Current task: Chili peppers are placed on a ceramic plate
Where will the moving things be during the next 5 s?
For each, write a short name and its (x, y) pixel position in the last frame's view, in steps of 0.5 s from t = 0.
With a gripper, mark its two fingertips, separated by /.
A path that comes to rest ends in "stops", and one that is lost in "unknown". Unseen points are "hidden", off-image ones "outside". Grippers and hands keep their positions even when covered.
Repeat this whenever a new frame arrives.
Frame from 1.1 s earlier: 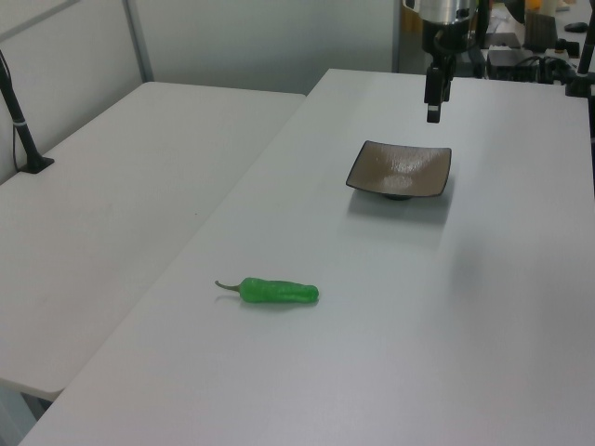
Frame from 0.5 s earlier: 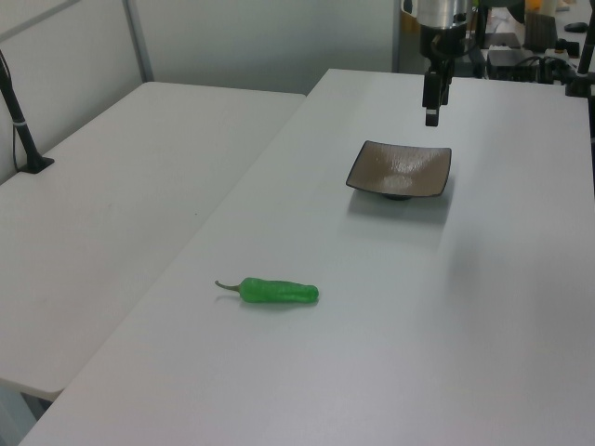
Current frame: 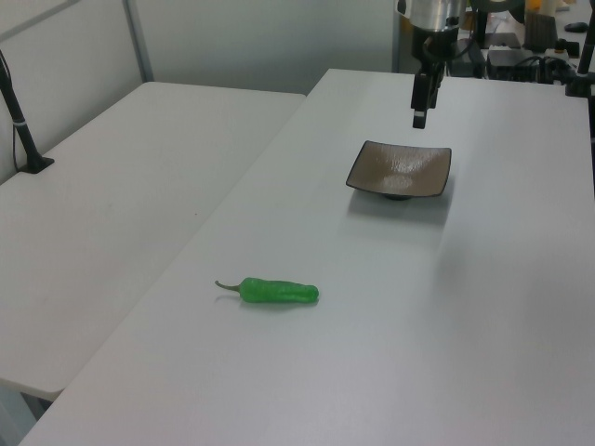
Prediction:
green chili pepper: (275, 291) (275, 291) (275, 291) (275, 291) (275, 291) (275, 291) (273, 286) (278, 261) (305, 218) (346, 159) (371, 147)
gripper: (430, 110)/(419, 128) (383, 144)/(373, 162) (338, 174)/(327, 189) (297, 207)/(283, 222) (284, 240)/(268, 259) (283, 274)/(267, 296) (277, 291)/(270, 302) (271, 259)/(264, 268) (305, 218)/(301, 229) (344, 160)/(342, 170) (372, 144)/(371, 154)

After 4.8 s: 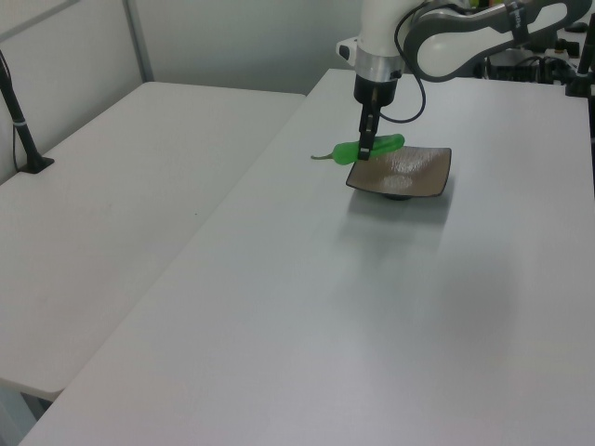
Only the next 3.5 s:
green chili pepper: (365, 149) (383, 142) (396, 171) stops
gripper: (364, 149)/(363, 160) (384, 142)/(383, 153) (388, 135)/(386, 159) (389, 134)/(383, 156) (415, 122)/(407, 140) (433, 106)/(421, 122) (446, 100)/(433, 116) (449, 95)/(437, 115)

